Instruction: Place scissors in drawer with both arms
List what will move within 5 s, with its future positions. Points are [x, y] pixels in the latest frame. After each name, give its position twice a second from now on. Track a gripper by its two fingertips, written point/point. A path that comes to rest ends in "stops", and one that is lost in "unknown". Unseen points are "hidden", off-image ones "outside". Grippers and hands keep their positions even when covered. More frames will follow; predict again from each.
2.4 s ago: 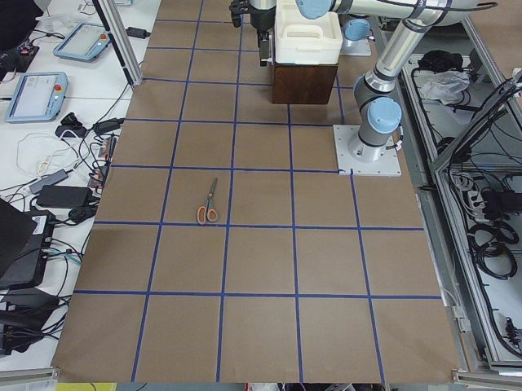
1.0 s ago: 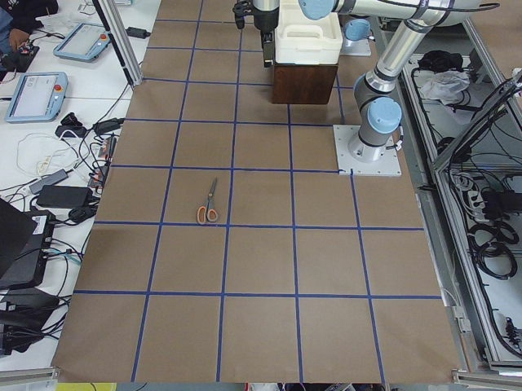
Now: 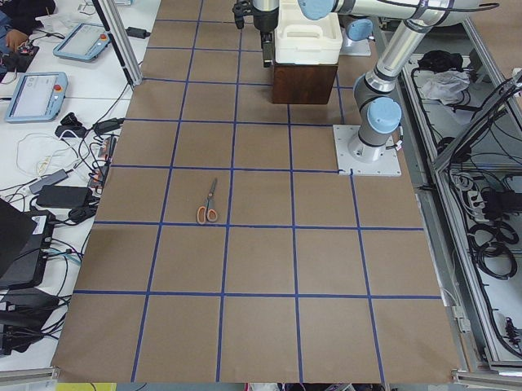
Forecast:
robot's right gripper: outside [244, 16]/[229, 9] [245, 22]/[231, 15] [248, 32]/[234, 25] [254, 40]/[236, 37] [257, 40]/[238, 41] [261, 41]/[243, 45] [263, 45]/[244, 50] [265, 46]/[247, 51] stops

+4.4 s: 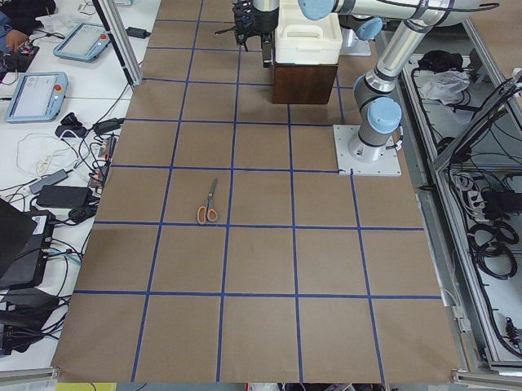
wooden drawer with white handle: hidden hidden hidden hidden [291, 53] [289, 53] [286, 53] [283, 53] [280, 53] [276, 53] [273, 53]
robot's left gripper: [267, 67]/[266, 51] [267, 67]/[266, 51] [267, 67]/[266, 51] [266, 68]/[266, 51] [266, 68]/[265, 51] [266, 68]/[265, 51] [266, 68]/[265, 51] [266, 68]/[265, 51] [266, 68]/[265, 51] [254, 81]/[258, 63] [226, 114]/[239, 98]
robot's right gripper: [267, 46]/[249, 51] [267, 48]/[249, 53] [267, 49]/[249, 55] [265, 50]/[248, 55] [263, 50]/[245, 54] [258, 49]/[240, 53] [256, 50]/[238, 54] [254, 50]/[236, 54] [251, 52]/[232, 55] [248, 51]/[230, 55] [245, 49]/[227, 52]

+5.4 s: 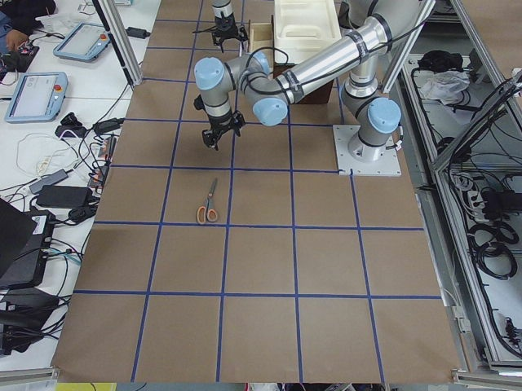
orange-handled scissors: [208, 205] [208, 205] [208, 205] [208, 205] [208, 206] [209, 207] [209, 207] [207, 205] [209, 170] [214, 127] [224, 91]
wooden drawer with white handle: [270, 53] [268, 53] [267, 53] [265, 53] [264, 53] [262, 53] [261, 53] [259, 53] [257, 53] stops
robot's left gripper: [218, 147]/[238, 135] [207, 179]/[231, 175] [199, 191]/[222, 193] [201, 195]/[222, 201] [202, 200]/[223, 204] [204, 202]/[221, 205] [206, 203]/[217, 205] [205, 201]/[214, 203] [205, 178]/[214, 179] [209, 123]/[219, 123] [218, 76]/[227, 77]
robot's right gripper: [243, 49]/[225, 52] [242, 51]/[223, 53] [240, 50]/[221, 52] [238, 49]/[219, 51] [237, 49]/[218, 51] [235, 50]/[217, 52] [233, 49]/[215, 51] [232, 49]/[213, 51] [231, 50]/[212, 52] stops

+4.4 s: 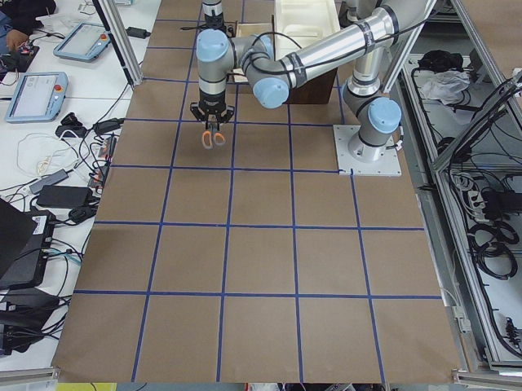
orange-handled scissors: [213, 131] [223, 95] [232, 60] [237, 54] [239, 52] [241, 48] [245, 43] [248, 44] [253, 46] [254, 48] [254, 52]
robot's left gripper: [208, 129]/[218, 130] [217, 81]/[226, 81] [227, 58]/[236, 58] [234, 52]/[242, 52] [234, 51]/[243, 51] [237, 48]/[245, 48] [239, 39]/[247, 39] [243, 42]/[251, 41] [250, 44]/[257, 44] [250, 48]/[257, 47] [247, 46]/[262, 45]
robot's right gripper: [230, 50]/[211, 52] [228, 49]/[209, 51] [226, 48]/[207, 49] [224, 46]/[205, 47] [219, 31]/[200, 29] outside outside outside outside outside outside

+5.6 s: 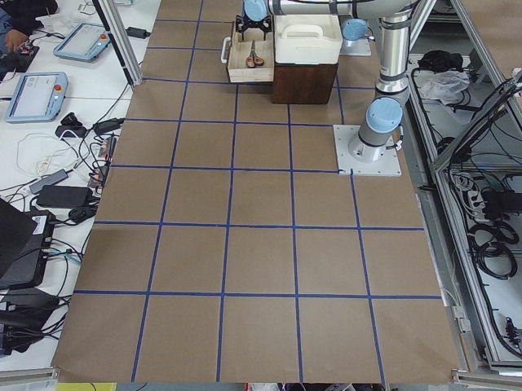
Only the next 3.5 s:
robot's left gripper: [244, 40]/[264, 39] [234, 26]/[255, 25] [222, 34]/[238, 26] [225, 44]/[234, 31] [236, 56]/[239, 41] [239, 57]/[242, 42] [240, 55]/[242, 39] [240, 54]/[241, 38]

